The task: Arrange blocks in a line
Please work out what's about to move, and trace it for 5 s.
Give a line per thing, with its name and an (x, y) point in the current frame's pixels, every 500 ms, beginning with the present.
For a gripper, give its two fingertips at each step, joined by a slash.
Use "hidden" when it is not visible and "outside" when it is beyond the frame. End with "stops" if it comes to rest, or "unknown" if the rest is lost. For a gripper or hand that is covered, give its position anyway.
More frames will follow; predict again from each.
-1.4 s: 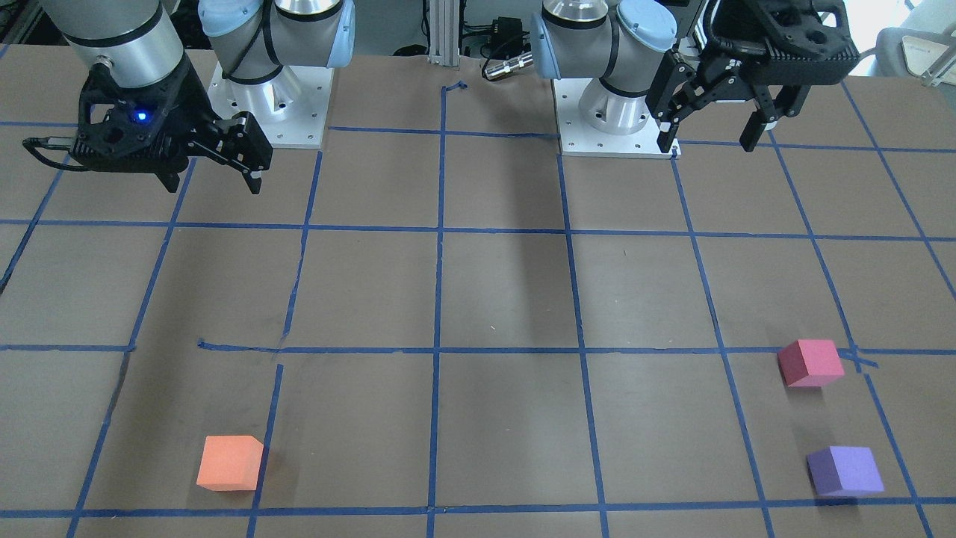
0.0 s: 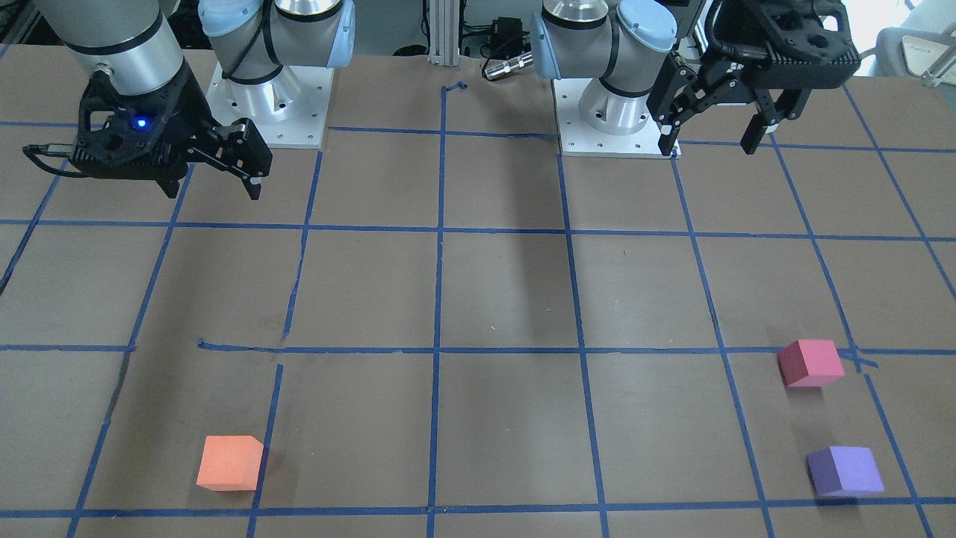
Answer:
robot's right gripper: (255, 194)/(179, 193) (252, 196)/(177, 194) (249, 197)/(174, 195) (249, 198)/(173, 196) (249, 206)/(174, 204) (242, 279)/(169, 278) (255, 378)/(187, 377) (259, 429)/(194, 429) (261, 448)/(197, 448) (266, 453)/(203, 454) (249, 474)/(206, 475)

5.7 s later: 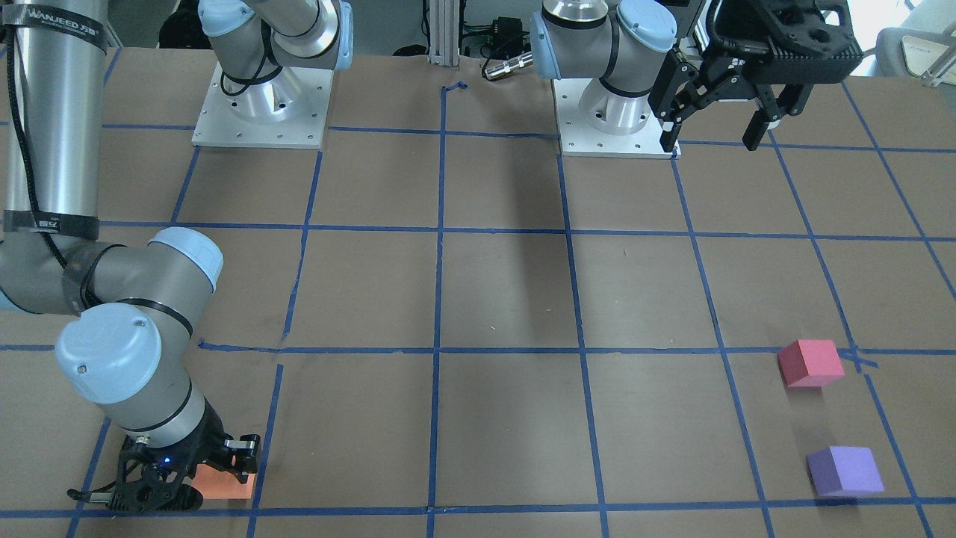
orange block: (224, 472) (290, 451) (379, 423) (437, 407) (450, 407) (463, 406) stops
robot's left gripper: (742, 148)/(667, 149) (742, 148)/(666, 149) (742, 148)/(666, 150) (748, 146)/(671, 148) (742, 165)/(667, 167) (717, 183)/(646, 180) (702, 207)/(633, 203) (651, 287)/(586, 287) (564, 376)/(501, 376) (509, 393)/(449, 398) (499, 397)/(442, 400)
robot's right gripper: (247, 473)/(208, 474) (333, 447)/(294, 451) (429, 416)/(392, 422) (461, 410)/(426, 417) (481, 408)/(448, 414) (497, 403)/(446, 411) (474, 386)/(410, 393) (367, 321)/(292, 324) (324, 241)/(244, 241) (311, 238)/(231, 238) (283, 239)/(203, 241)

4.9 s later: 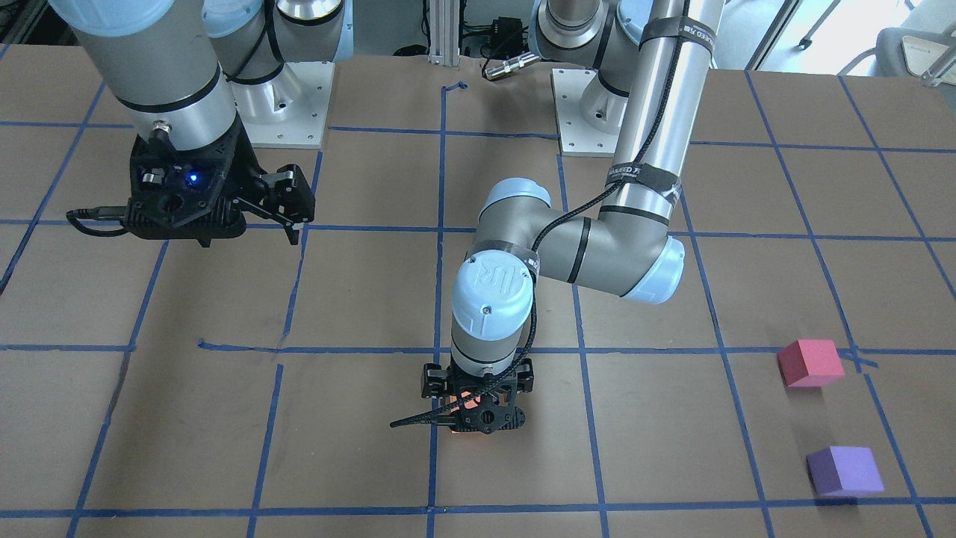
orange block: (471, 405) (472, 405) (475, 402) (504, 400) (594, 401) (734, 401) (847, 403) (842, 407) (838, 410) (833, 413) (829, 415)
robot's left gripper: (501, 395)/(443, 399) (496, 400)/(440, 403) (486, 406)/(451, 408) (516, 406)/(483, 407) (673, 427)/(639, 428) (816, 429)/(782, 429) (861, 402)/(830, 402) (850, 408)/(820, 408) (844, 411)/(814, 410) (836, 416)/(806, 415) (838, 418)/(809, 416)
robot's right gripper: (292, 238)/(212, 240) (275, 228)/(193, 230) (277, 204)/(197, 205) (276, 201)/(197, 202) (275, 201)/(196, 202) (274, 199)/(196, 198) (275, 199)/(196, 198) (274, 199)/(196, 198) (274, 199)/(195, 198) (272, 199)/(193, 199) (263, 202)/(184, 200)

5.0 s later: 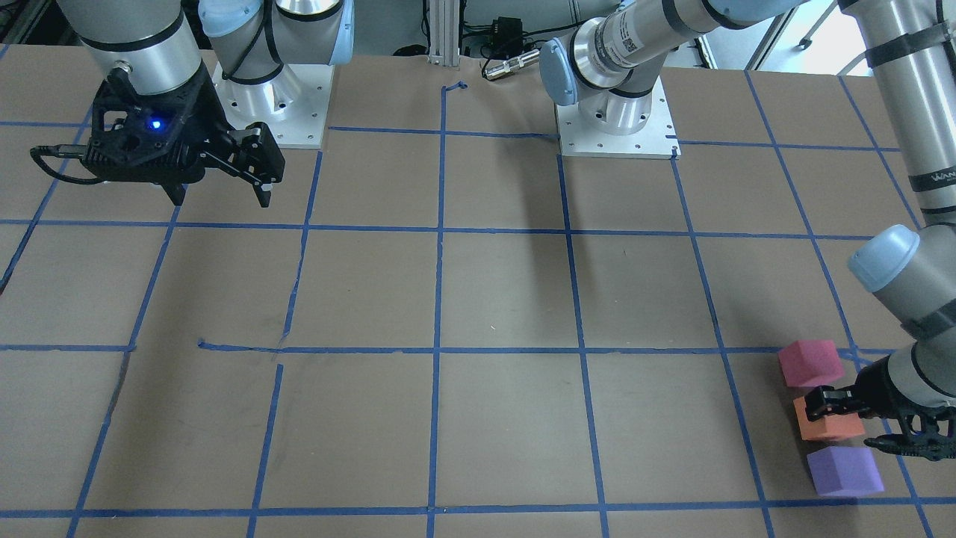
robot's left gripper: (838, 418)/(809, 416) (841, 416)/(812, 414) (838, 418)/(809, 416) (838, 420)/(806, 419) (852, 419)/(799, 417) (872, 391)/(815, 388) (911, 286)/(843, 284) (898, 188)/(827, 186) (816, 184)/(744, 185) (706, 172)/(633, 171) (678, 166)/(605, 163)

